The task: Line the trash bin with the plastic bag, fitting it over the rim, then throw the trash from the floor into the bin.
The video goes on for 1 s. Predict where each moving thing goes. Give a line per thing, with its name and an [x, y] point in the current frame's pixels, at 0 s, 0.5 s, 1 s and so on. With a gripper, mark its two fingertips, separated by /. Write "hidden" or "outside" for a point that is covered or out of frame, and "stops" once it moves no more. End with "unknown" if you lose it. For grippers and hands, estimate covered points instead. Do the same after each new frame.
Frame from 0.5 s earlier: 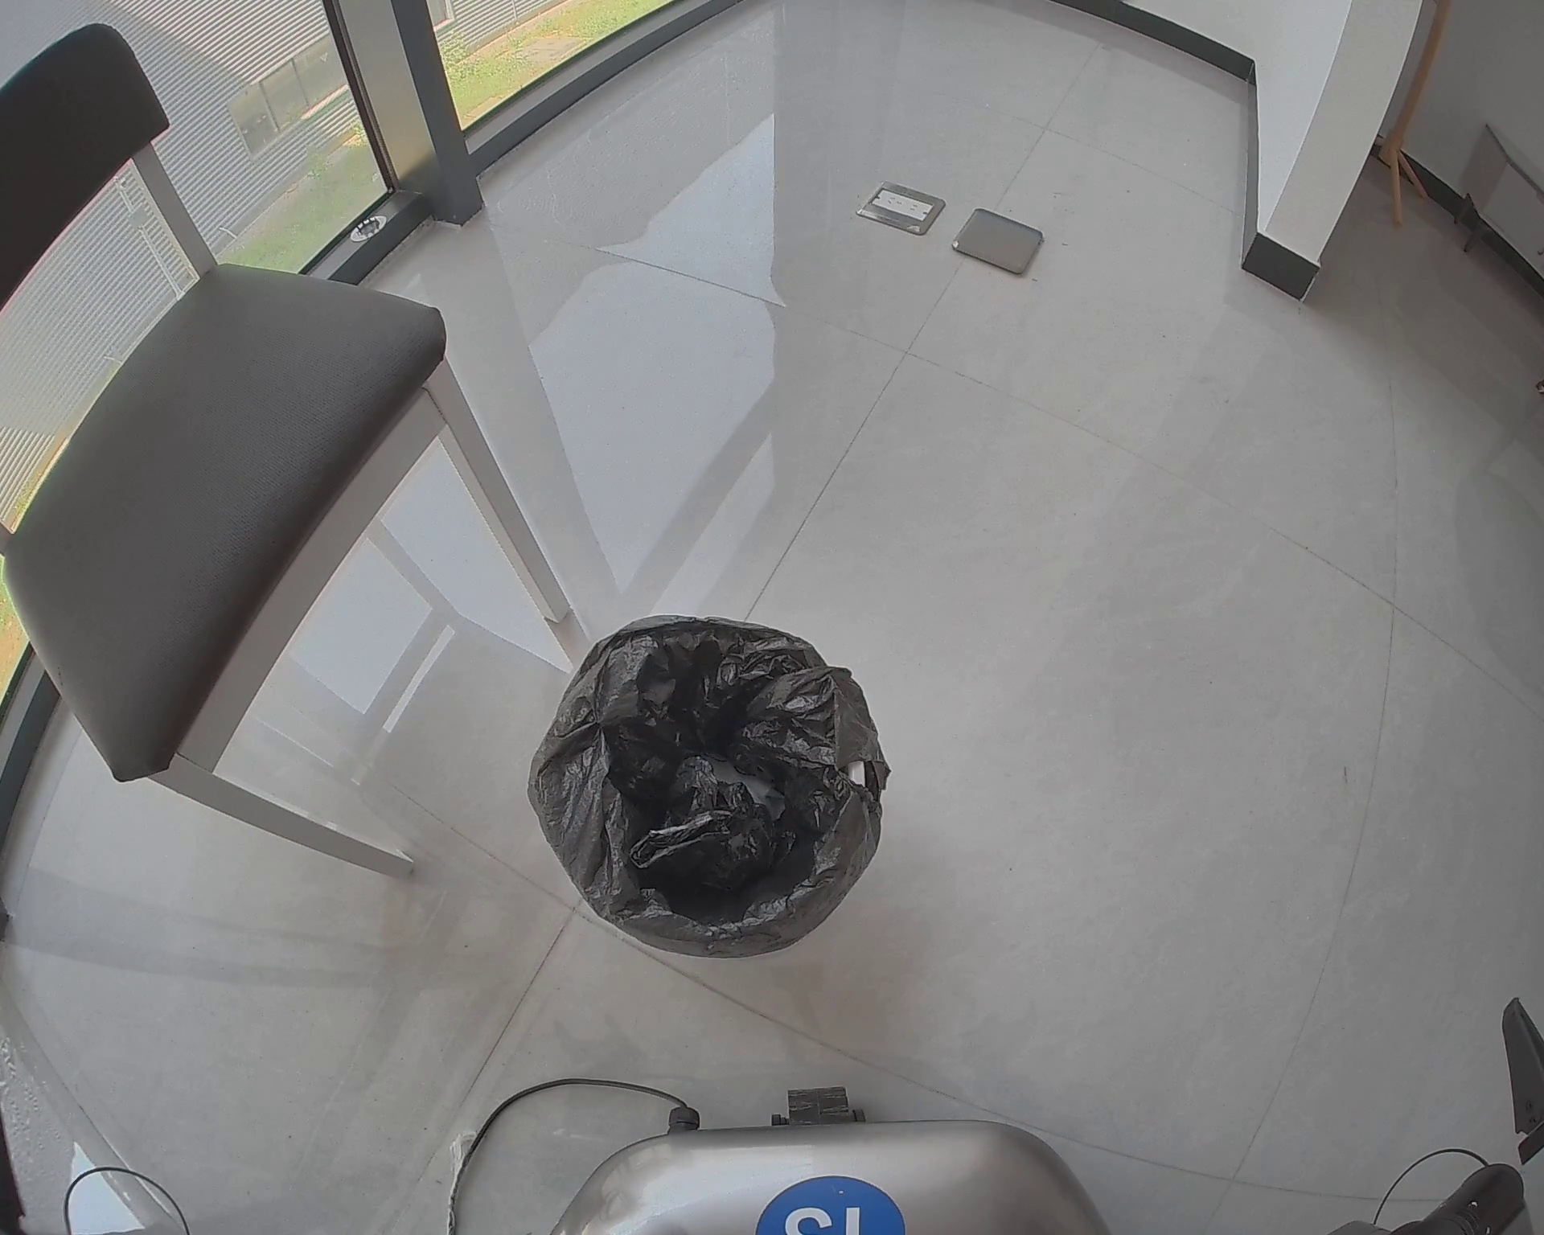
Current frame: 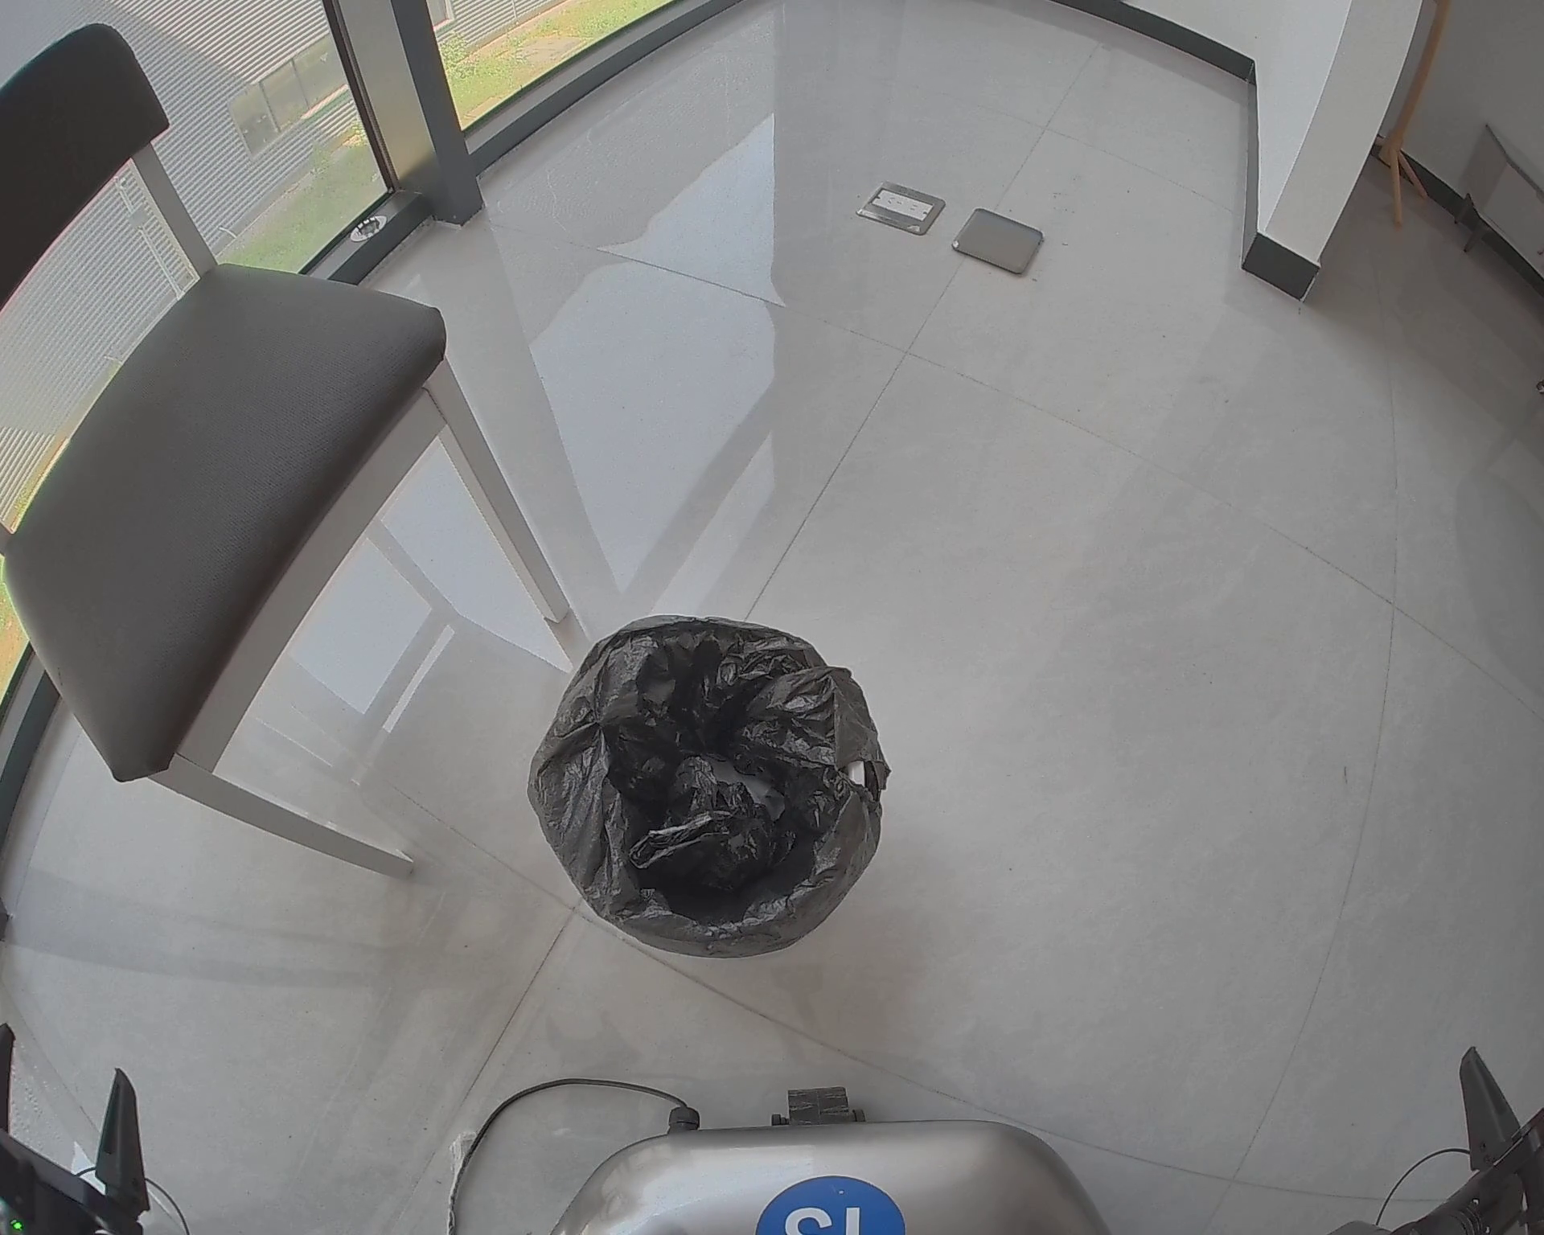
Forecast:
robot's left gripper: [11, 1030]/[123, 1080] [32, 1026]/[144, 1072] [49, 1015]/[163, 1071]
robot's right gripper: [1476, 1048]/outside [1463, 1036]/[1542, 987] [1440, 1061]/[1525, 990]

